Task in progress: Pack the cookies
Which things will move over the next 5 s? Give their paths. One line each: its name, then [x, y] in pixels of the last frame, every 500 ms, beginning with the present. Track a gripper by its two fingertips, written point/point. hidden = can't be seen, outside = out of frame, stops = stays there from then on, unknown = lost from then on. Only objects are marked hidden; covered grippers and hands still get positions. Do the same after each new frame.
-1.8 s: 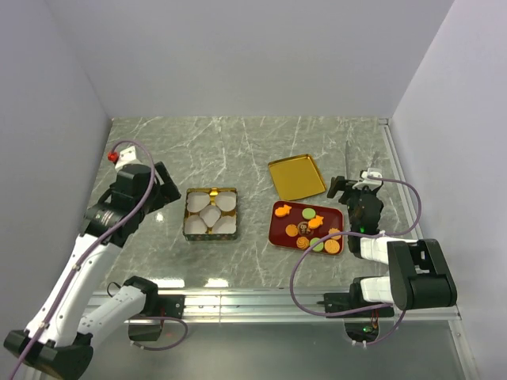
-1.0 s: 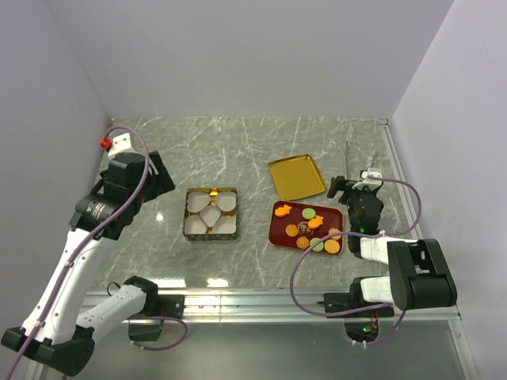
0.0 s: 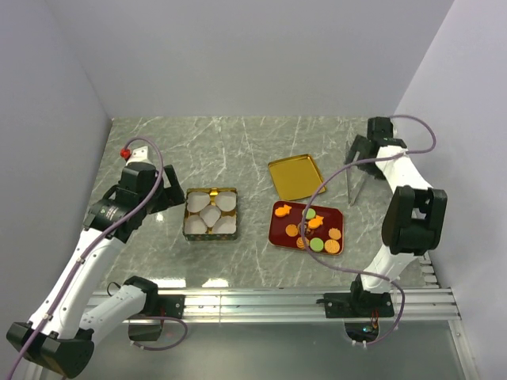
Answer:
metal tongs: [356, 172] [356, 172] [356, 172] [356, 174] [352, 176] [334, 155] [319, 182] [304, 212] [299, 221] [297, 219] [296, 216]
robot's left gripper: [153, 201]/[182, 192] [156, 203]/[184, 195] [155, 203]/[184, 195] [159, 204]/[187, 195] [161, 204]/[188, 195] [161, 200]/[188, 191] [162, 200]/[189, 190] stops
robot's right gripper: [351, 167]/[374, 177] [343, 186]/[364, 198] [344, 181]/[365, 190] [345, 183]/[361, 189] [343, 186]/[352, 189] [326, 161]/[336, 164] [319, 187]/[330, 188] [303, 222]/[316, 222] [297, 231]/[312, 229] [298, 228]/[312, 227] [294, 223]/[309, 221]

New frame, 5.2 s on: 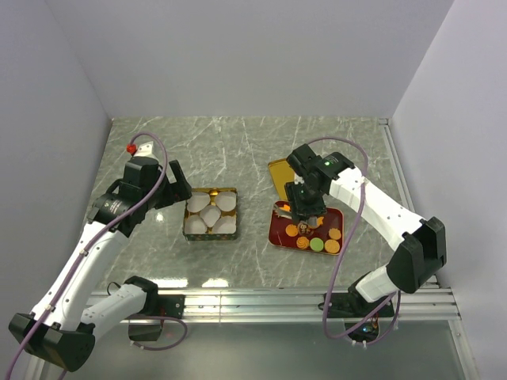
metal tongs: [295, 215] [296, 215] [299, 214] [277, 194] [233, 194] [216, 199] [212, 197] [212, 195] [229, 192] [278, 205] [297, 220]
orange fish-shaped cookie: [284, 210] [284, 209] [287, 206] [260, 180] [215, 187] [202, 197] [198, 205] stops
robot's left gripper: [163, 197]/[190, 188] [164, 197]/[191, 188] [160, 191]/[188, 183] [154, 180]/[183, 171] [139, 172]/[168, 161] [136, 174]/[166, 163] [138, 175]/[167, 165] [136, 175]/[166, 165] [140, 167]/[170, 157] [156, 156]/[185, 149] [162, 163]/[190, 156]
robot's right gripper: [294, 223]/[308, 221] [296, 225]/[306, 223] [299, 222]/[309, 220] [278, 203]/[289, 201] [235, 202]/[244, 199] [218, 206]/[227, 203] [215, 205]/[227, 201] [215, 205]/[227, 200] [227, 194]/[240, 189] [280, 215]/[294, 212] [302, 232]/[317, 229]

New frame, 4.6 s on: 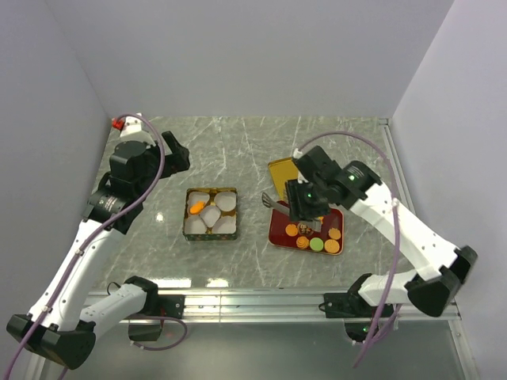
metal tongs: [292, 212] [298, 223] [303, 233] [304, 237] [307, 241] [308, 244] [307, 243] [298, 225] [275, 200] [247, 192] [239, 196]
round orange cookie: [292, 230] [292, 230] [292, 230] [292, 230] [292, 230] [292, 230] [292, 230] [283, 212] [261, 186] [233, 182] [227, 191]
robot's left gripper: [158, 157]/[187, 150] [161, 164]/[189, 157] [160, 165]/[188, 158] [160, 166]/[188, 159] [160, 168]/[188, 162] [160, 169]/[188, 163] [160, 169]/[188, 163] [160, 169]/[188, 163] [159, 168]/[187, 162] [153, 171]/[182, 163] [141, 181]/[170, 172]
robot's right gripper: [291, 220]/[306, 217] [303, 235]/[318, 232] [303, 241]/[318, 238] [301, 243]/[315, 240] [302, 246]/[315, 244] [305, 252]/[319, 250] [307, 252]/[317, 250] [300, 232]/[309, 231] [278, 202]/[287, 201] [247, 203]/[256, 200] [242, 206]/[251, 202]

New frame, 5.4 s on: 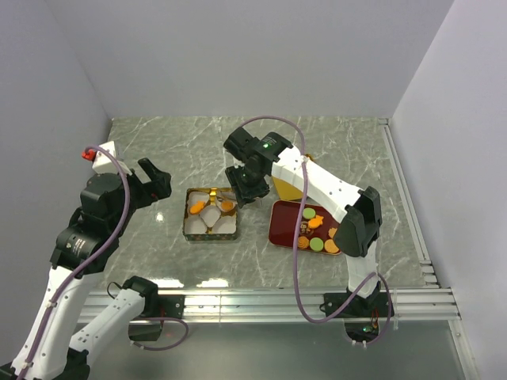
metal tongs: [239, 197] [240, 196] [267, 199] [287, 211] [308, 219] [316, 227] [318, 222] [313, 215] [311, 213] [307, 204] [289, 194]
robot's left gripper: [139, 183]/[169, 174] [139, 182]/[169, 173] [148, 180]/[178, 174] [159, 191]/[188, 188] [175, 190]/[201, 184] [186, 192]/[213, 189] [185, 189]/[211, 187] [187, 194]/[212, 191] stops
robot's right gripper: [240, 207]/[253, 202] [243, 205]/[256, 201] [267, 208]/[280, 206] [286, 222]/[300, 223] [306, 227]/[321, 227] [311, 234]/[328, 236] [313, 231]/[330, 232] [308, 227]/[323, 226] [307, 227]/[318, 226] [304, 213]/[314, 212] [295, 199]/[305, 199]

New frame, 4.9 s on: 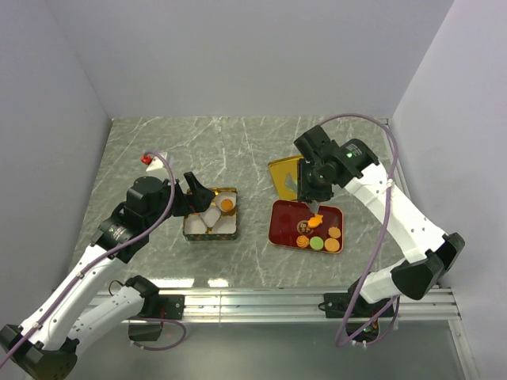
metal tongs: [302, 194] [253, 195] [228, 203] [220, 208] [220, 212] [221, 209] [226, 198] [293, 216] [317, 230] stops
round green cookie: hidden [234, 184] [216, 202] [210, 209] [212, 215] stops
robot's left gripper: [189, 196]/[214, 193] [188, 196]/[212, 192] [176, 194]/[200, 189] [176, 195]/[200, 190] [175, 196]/[199, 192] [176, 197]/[200, 192] [177, 197]/[201, 192] [181, 195]/[205, 191] [187, 198]/[211, 195] stops
robot's right gripper: [300, 200]/[310, 201] [255, 202]/[265, 201] [228, 212]/[236, 210] [223, 215]/[231, 213] [225, 220]/[235, 217] [224, 220]/[237, 217] [226, 207]/[240, 205] [290, 223]/[306, 222] [311, 235]/[327, 237] [316, 235]/[333, 238] [313, 238]/[330, 240]

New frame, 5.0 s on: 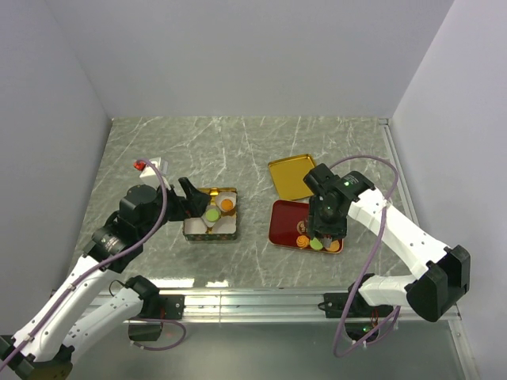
metal tongs: [320, 230] [319, 232] [320, 230] [300, 219] [256, 214] [223, 220] [213, 226] [211, 225] [210, 222] [220, 217] [268, 222]
orange fish-shaped cookie: hidden hidden [315, 219] [290, 207] [242, 202] [208, 212] [199, 222] [195, 225] stops
robot's left gripper: [185, 198]/[210, 196] [184, 198]/[209, 195] [184, 197]/[210, 195] [185, 196]/[210, 194] [179, 192]/[205, 189] [172, 196]/[197, 192] [172, 197]/[198, 192] [173, 197]/[198, 193] [173, 198]/[198, 193] [177, 192]/[202, 188] [178, 193]/[204, 190]
robot's right gripper: [313, 238]/[330, 240] [314, 239]/[326, 240] [316, 239]/[326, 240] [302, 224]/[312, 226] [255, 220]/[265, 219] [224, 231]/[233, 228] [215, 234]/[224, 231] [211, 232]/[222, 228] [210, 232]/[222, 227] [217, 224]/[230, 219] [274, 233]/[289, 231]

